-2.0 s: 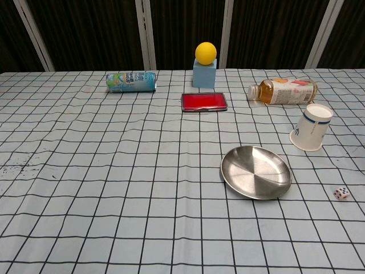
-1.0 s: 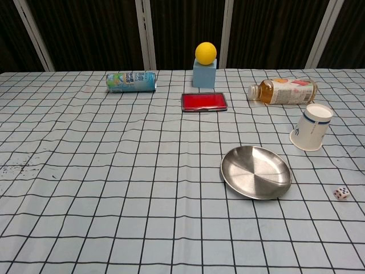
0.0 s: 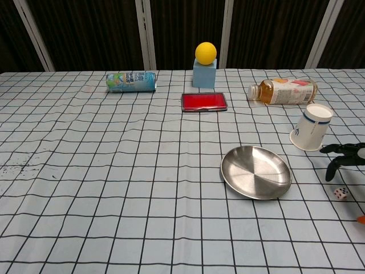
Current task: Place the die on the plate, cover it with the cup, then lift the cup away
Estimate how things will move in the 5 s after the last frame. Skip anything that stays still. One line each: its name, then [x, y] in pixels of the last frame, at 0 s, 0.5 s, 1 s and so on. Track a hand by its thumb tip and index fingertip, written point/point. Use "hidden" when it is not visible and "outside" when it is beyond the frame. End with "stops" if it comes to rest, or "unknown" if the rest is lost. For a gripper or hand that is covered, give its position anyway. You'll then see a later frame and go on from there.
small white die: [342, 194] [342, 194] [342, 194] [343, 195] [345, 196] [347, 182] [314, 160] [252, 166] [237, 166] [246, 163] [257, 169]
silver robot hand with orange thumb tip: [358, 219]/[328, 179] [352, 210]/[333, 184] [349, 205]/[336, 187] [346, 202]/[339, 188] [346, 201]/[342, 189] [347, 188]/[343, 176] [314, 167]/[310, 153] [252, 172]/[248, 159] [236, 171]/[233, 159] [245, 168]/[242, 158] [257, 174]/[254, 164]

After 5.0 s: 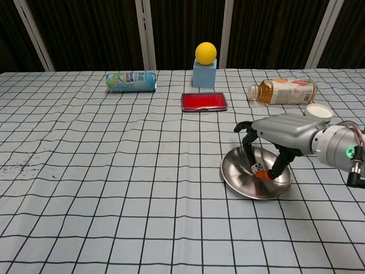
small white die: [257, 169] [249, 175] stops
white paper cup with blue stripe: [311, 128] [311, 128] [311, 128] [311, 128] [311, 128] [311, 128] [311, 128] [311, 127] [311, 123] [307, 115] [305, 120]
silver robot hand with orange thumb tip: [257, 174]/[254, 164] [261, 180]/[232, 136] [272, 146]/[249, 99] [293, 126]/[272, 88] [309, 126]/[286, 95] [316, 126]/[295, 98] [323, 128]/[302, 101] [320, 128]/[303, 104] [317, 118]/[305, 102] [314, 111]/[301, 94] [315, 118]/[297, 97]

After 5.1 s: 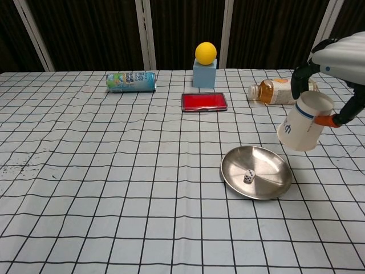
white paper cup with blue stripe: [305, 122] [292, 145] [274, 159] [258, 160] [247, 153] [237, 144] [231, 139] [234, 133] [254, 135] [248, 149] [239, 141]
round metal plate: [256, 172] [256, 172] [256, 172] [255, 170] [251, 166] [244, 160] [238, 155] [239, 150] [252, 150] [250, 160] [242, 159]
silver robot hand with orange thumb tip: [315, 120]/[296, 98] [302, 145]/[283, 122] [283, 161]/[264, 137] [265, 162]/[247, 140] [250, 156]/[234, 136] [236, 150]/[224, 131] [229, 144]/[219, 126] [232, 138]/[222, 121] [252, 141]/[242, 124] [245, 155]/[233, 139] [231, 147]/[223, 133]

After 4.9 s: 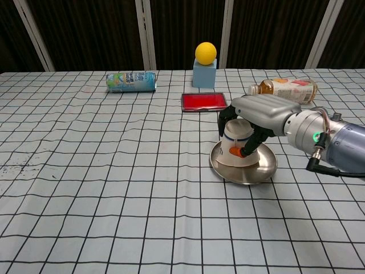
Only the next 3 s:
white paper cup with blue stripe: [238, 143] [241, 132] [244, 140] [239, 120] [296, 119] [303, 118] [307, 118]
round metal plate: [244, 160] [238, 154] stops
silver robot hand with orange thumb tip: [230, 150]/[221, 135] [234, 137]/[228, 122] [238, 147]/[229, 131] [233, 128]/[224, 110] [289, 124]/[282, 111] [298, 136]/[279, 99] [326, 122]/[303, 78]

